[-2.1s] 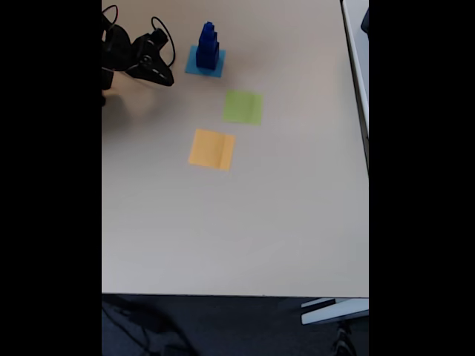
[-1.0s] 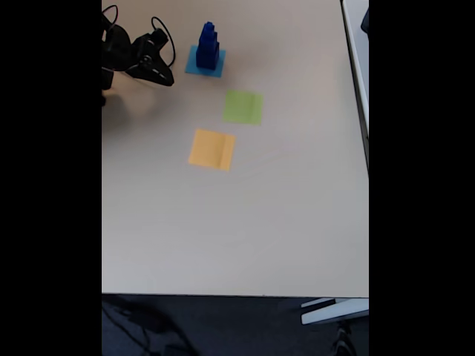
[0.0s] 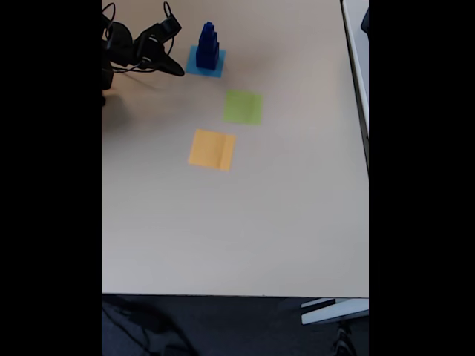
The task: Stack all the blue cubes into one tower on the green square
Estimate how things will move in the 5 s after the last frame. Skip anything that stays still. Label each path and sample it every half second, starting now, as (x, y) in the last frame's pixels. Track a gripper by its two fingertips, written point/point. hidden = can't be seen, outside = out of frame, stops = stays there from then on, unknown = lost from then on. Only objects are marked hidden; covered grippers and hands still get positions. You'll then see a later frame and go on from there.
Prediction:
gripper: (183, 78)/(183, 78) (194, 55)/(194, 55) (198, 30)/(198, 30) (216, 24)/(216, 25) (210, 17)/(210, 22) (214, 8)/(214, 13) (210, 12)/(210, 22) (212, 12)/(213, 24) (214, 15)/(215, 28) (215, 15)/(216, 29) (210, 19)/(210, 33)

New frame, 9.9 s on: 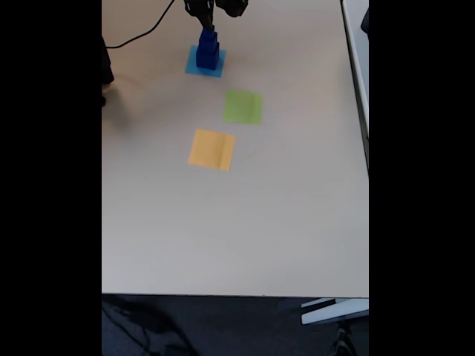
tiny blue cube: (209, 24) (209, 24) (210, 24) (218, 24) (218, 65) (213, 92) (210, 117) (208, 135) (208, 140) stops
gripper: (214, 25)/(213, 30) (213, 25)/(212, 28) (214, 24)/(214, 26) (221, 24)/(221, 26) (221, 63)/(221, 65) (215, 93)/(215, 95) (213, 116)/(213, 118) (212, 132)/(212, 134) (212, 138)/(212, 140) (214, 139)/(213, 142) (234, 129)/(234, 136)

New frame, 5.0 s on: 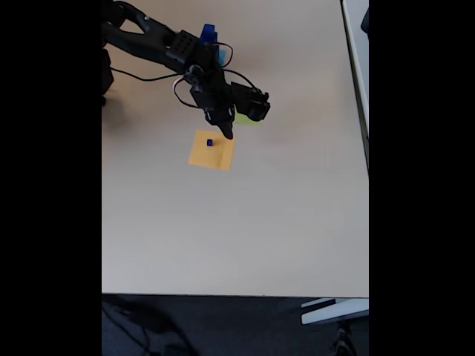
gripper: (234, 129)/(234, 136) (238, 110)/(237, 117) (234, 52)/(233, 58) (233, 27)/(233, 31) (233, 29)/(233, 39) (233, 29)/(233, 40) (233, 29)/(233, 40) (233, 29)/(233, 40) (233, 30)/(233, 41) (233, 30)/(233, 41) (231, 16)/(228, 31)

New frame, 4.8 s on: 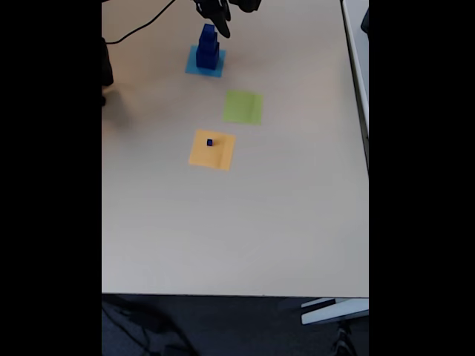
small blue cube: (209, 30) (209, 30) (209, 30) (209, 30) (209, 30) (209, 30) (209, 30) (209, 30) (209, 30) (209, 31) (215, 38)
gripper: (232, 23)/(231, 36) (230, 10)/(224, 28) outside/(216, 19) (221, 8)/(215, 27) (218, 16)/(214, 32) (215, 21)/(212, 35) (213, 24)/(211, 38) (213, 27)/(211, 39) (213, 28)/(212, 37) (213, 27)/(213, 32) (218, 33)/(218, 38)

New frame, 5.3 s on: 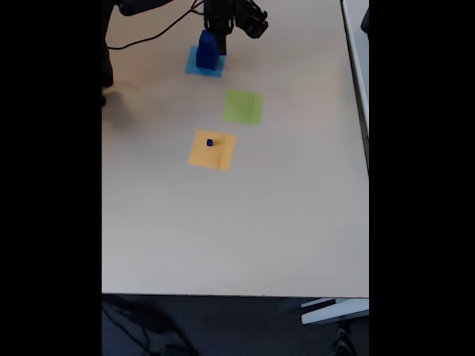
small blue cube: (220, 48) (240, 76) (243, 81) (247, 86) (243, 94) (238, 102) (233, 102) stops
gripper: (225, 45)/(225, 50) (244, 71)/(244, 77) (243, 88)/(243, 94) (252, 89)/(252, 94) (246, 90)/(246, 95) (241, 100)/(241, 105) (240, 100)/(240, 111) (250, 94)/(254, 114) (249, 29)/(246, 50) (224, 21)/(217, 42) (243, 53)/(241, 72)

